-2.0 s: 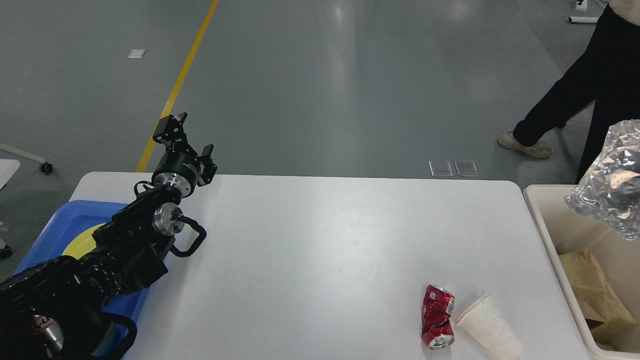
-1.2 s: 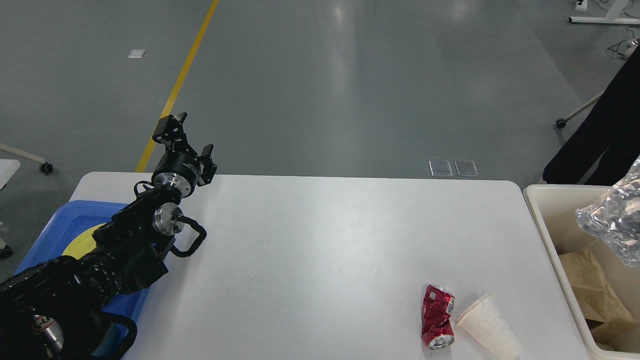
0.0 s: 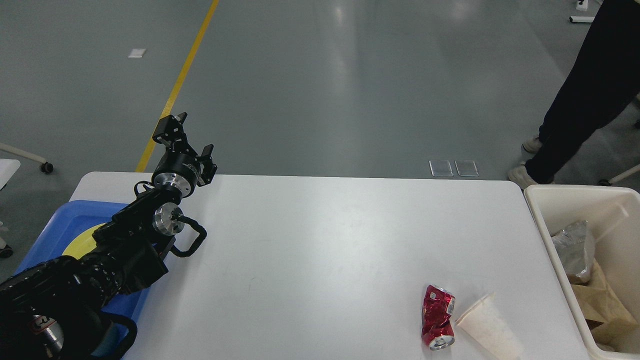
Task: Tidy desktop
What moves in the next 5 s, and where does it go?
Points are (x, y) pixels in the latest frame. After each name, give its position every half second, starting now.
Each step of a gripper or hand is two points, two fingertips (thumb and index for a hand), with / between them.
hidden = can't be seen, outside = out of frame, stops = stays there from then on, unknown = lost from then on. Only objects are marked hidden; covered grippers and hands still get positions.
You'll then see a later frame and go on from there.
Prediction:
crushed red can: (438, 317) (438, 317) (438, 317) (438, 317) (438, 317) (438, 317) (438, 317) (438, 317) (440, 316) (443, 294) (457, 236)
white paper cup: (490, 328) (490, 328) (490, 328) (490, 328) (490, 328) (490, 329) (492, 336) (493, 338) stops
hand on the left: outside outside outside (491, 17)/(483, 24) (498, 7)/(495, 15) (491, 12)/(485, 20) (471, 7)/(466, 15) (462, 2)/(459, 10) outside outside (250, 1)/(257, 4)
hand on the right: outside outside (606, 10)/(610, 24) outside (582, 5)/(580, 13) (570, 6)/(567, 15) (548, 11)/(546, 20) (514, 14)/(511, 23) (455, 18)/(454, 26) (375, 9)/(379, 13) outside
robot's right gripper: outside (501, 129)/(541, 146) (415, 177)/(455, 184) (396, 230)/(433, 235) (415, 259)/(452, 266) (435, 278)/(473, 288) (435, 292)/(472, 304) (425, 296)/(460, 307) (428, 301)/(438, 304) (437, 298)/(437, 298) (443, 247)/(443, 247)

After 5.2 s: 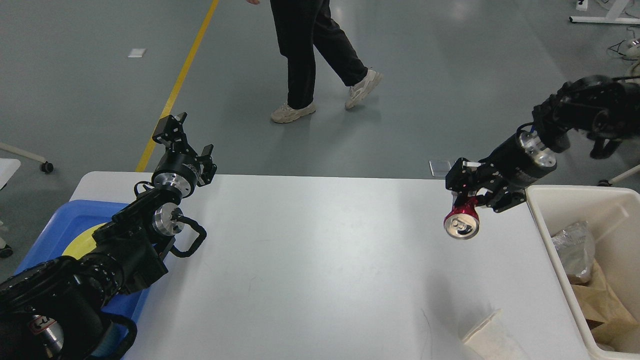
crushed red can: (463, 214) (543, 132) hidden hidden hidden (637, 245) hidden hidden hidden hidden hidden
hand on the left: (250, 1)/(257, 4) outside outside outside outside (29, 12)/(21, 15) outside outside outside outside outside
hand on the right: outside (240, 22)/(247, 27) (188, 18)/(197, 23) (121, 16)/(132, 22) (65, 31)/(76, 38) (53, 36)/(62, 43) (53, 21)/(59, 28) (65, 18)/(71, 26) (78, 15)/(84, 24) stops
robot's right gripper: (450, 215)/(450, 215) (528, 118)/(528, 118) outside outside outside outside (636, 210)/outside (627, 163)/outside (548, 103)/(589, 129) (436, 160)/(482, 159) (429, 259)/(469, 244)

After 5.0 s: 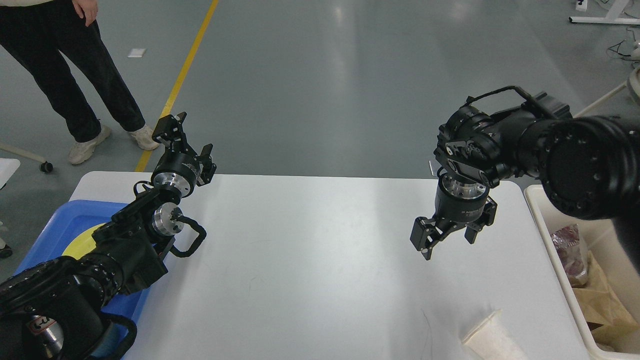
white paper cup: (495, 341) (495, 341) (496, 341) (497, 342) (497, 342) (497, 342) (494, 342) (499, 341) (506, 333) (513, 269) (523, 160)
hand on the right: (82, 17)/(87, 26) (82, 16)/(87, 25) (83, 15)/(88, 23) (83, 14)/(89, 22) (84, 13)/(90, 22) (85, 13)/(91, 22) (84, 14)/(90, 23) (84, 14)/(90, 23) (84, 14)/(90, 23) (88, 15)/(94, 24) (97, 16)/(102, 25)
robot's right gripper: (429, 259)/(469, 244) (444, 307)/(484, 296) (445, 334)/(483, 322) (457, 296)/(496, 285) (488, 321)/(531, 309) (482, 342)/(524, 332) (473, 345)/(514, 342) (480, 334)/(493, 334) (487, 331)/(487, 331) (486, 287)/(486, 287) (475, 158)/(475, 158)

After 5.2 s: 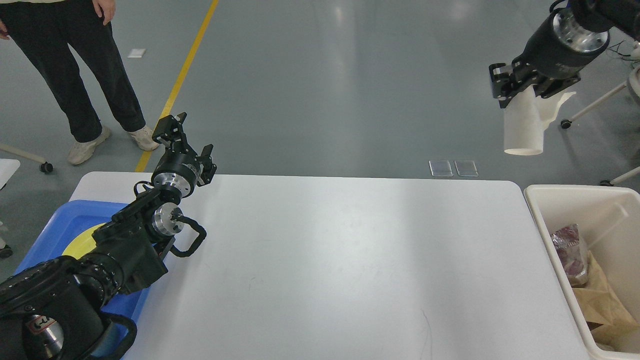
white paper cup: (527, 118) hidden (636, 181) (633, 193) hidden hidden hidden hidden hidden hidden hidden
hand on the left: (6, 32)/(9, 39) (31, 36)/(33, 43) (84, 50)/(87, 58) (154, 60)/(155, 67) (212, 56)/(208, 60) (272, 54)/(266, 58) (342, 54)/(337, 59) (362, 53)/(358, 59) (377, 51)/(373, 59) (392, 46)/(386, 54) (393, 49)/(387, 58)
hand on the right: (100, 16)/(105, 25) (120, 12)/(125, 20) (147, 8)/(151, 15) (202, 7)/(205, 13) (275, 5)/(277, 13) outside outside outside (487, 44)/(491, 53) (496, 53)/(491, 62) (497, 57)/(492, 66)
robot's right gripper: (497, 107)/(497, 107) (623, 92)/(623, 92) outside outside (632, 166)/outside (624, 174)/outside (557, 141)/(587, 172) (419, 15)/(442, 53) (393, 19)/(402, 60) (414, 44)/(415, 84) (393, 77)/(393, 114)

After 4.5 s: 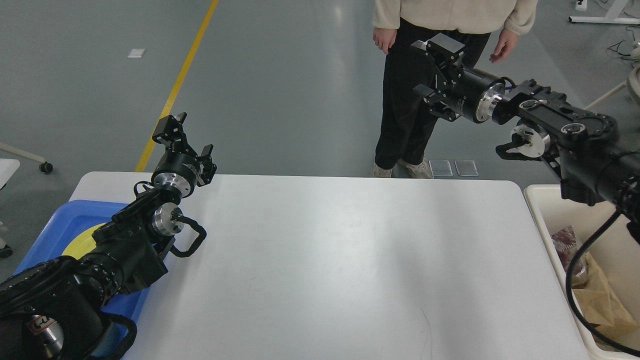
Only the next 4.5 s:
hand on the left: (392, 46)/(386, 54) (393, 49)/(387, 57) (394, 52)/(388, 61) (394, 54)/(388, 63) (395, 56)/(389, 65) (395, 54)/(389, 63) (355, 34)/(355, 52) (355, 28)/(365, 54) (403, 27)/(408, 45) (384, 59)/(380, 72)
hand on the right: (496, 53)/(491, 62) (497, 56)/(492, 66) (498, 60)/(493, 69) (496, 61)/(492, 71) (498, 61)/(494, 71) (498, 61)/(494, 71) (509, 71)/(505, 81) (437, 61)/(436, 70) (421, 59)/(422, 69) (437, 59)/(436, 69)
robot's right gripper: (413, 43)/(415, 83) (394, 75)/(394, 112) (388, 93)/(391, 128) (381, 96)/(374, 133) (384, 117)/(372, 152) (374, 121)/(361, 156) (407, 115)/(383, 146) (411, 113)/(386, 143) (448, 114)/(421, 143) (450, 125)/(424, 154)

